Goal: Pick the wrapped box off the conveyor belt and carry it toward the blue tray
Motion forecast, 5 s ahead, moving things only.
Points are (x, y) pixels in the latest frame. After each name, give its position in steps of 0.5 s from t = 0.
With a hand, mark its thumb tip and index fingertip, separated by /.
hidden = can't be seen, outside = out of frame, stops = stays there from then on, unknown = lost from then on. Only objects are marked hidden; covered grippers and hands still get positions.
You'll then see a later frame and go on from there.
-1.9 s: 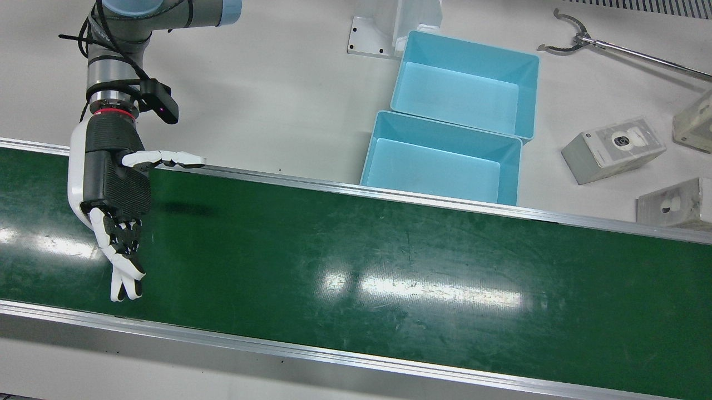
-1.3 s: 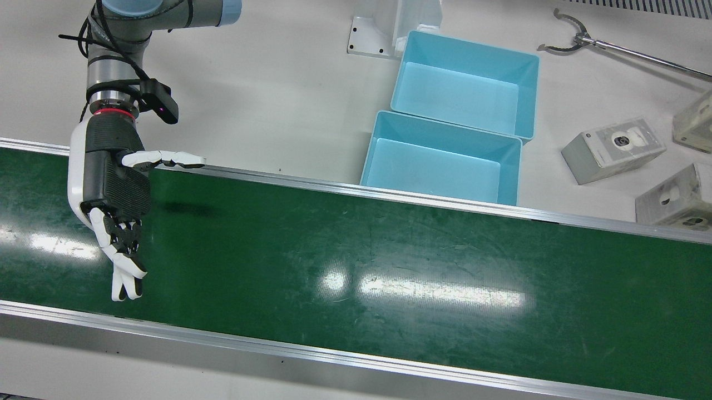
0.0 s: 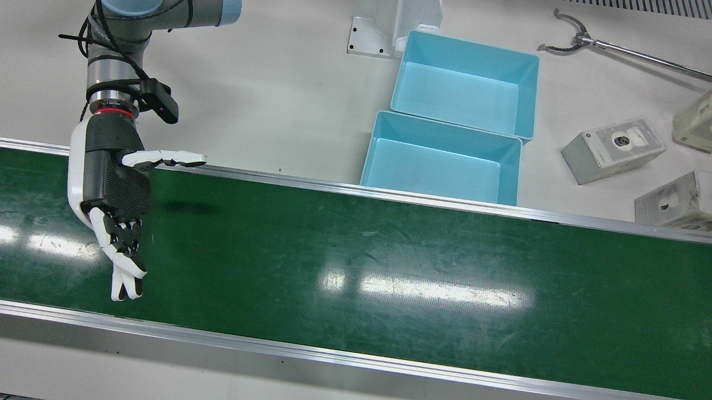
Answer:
wrapped white box: hidden hidden hidden (708, 310) (698, 305) (686, 300) (669, 294) (645, 290) (622, 285) (599, 280) (574, 277)

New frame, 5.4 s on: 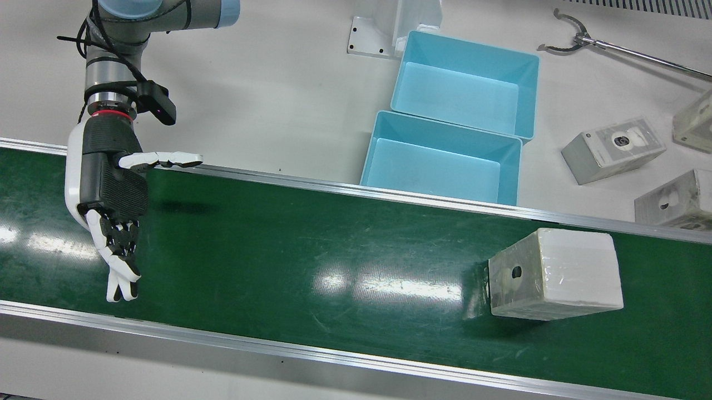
wrapped white box: (555, 274) (534, 271) (502, 267) (470, 262) (439, 258) (409, 254) (379, 249) (348, 245) (316, 241) (284, 237) (257, 234)
five-fingered robot hand: (201, 159)/(139, 277) (197, 159)/(135, 276) (197, 159)/(136, 275) (198, 159)/(137, 274) (198, 159)/(138, 273) (198, 159)/(138, 273) (197, 159)/(139, 272) (197, 162)/(139, 274) (197, 167)/(138, 277) (197, 172)/(137, 280) (198, 175)/(138, 282)

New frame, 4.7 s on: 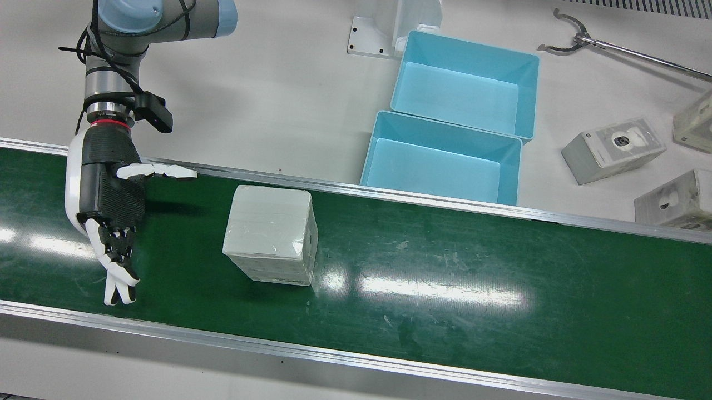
wrapped white box: (271, 236) (248, 232) (225, 229) (201, 226) (233, 210) (265, 195) (297, 180) (439, 119) (523, 95) (518, 108) (464, 139)
five-fingered robot hand: (197, 174)/(137, 281) (199, 175)/(139, 282) (201, 175)/(142, 283) (202, 176)/(145, 283) (223, 166)/(191, 261) (244, 157)/(237, 238) (265, 148)/(284, 216) (399, 96)/(440, 156) (484, 79)/(542, 122) (525, 66)/(594, 121) (544, 49)/(621, 137)

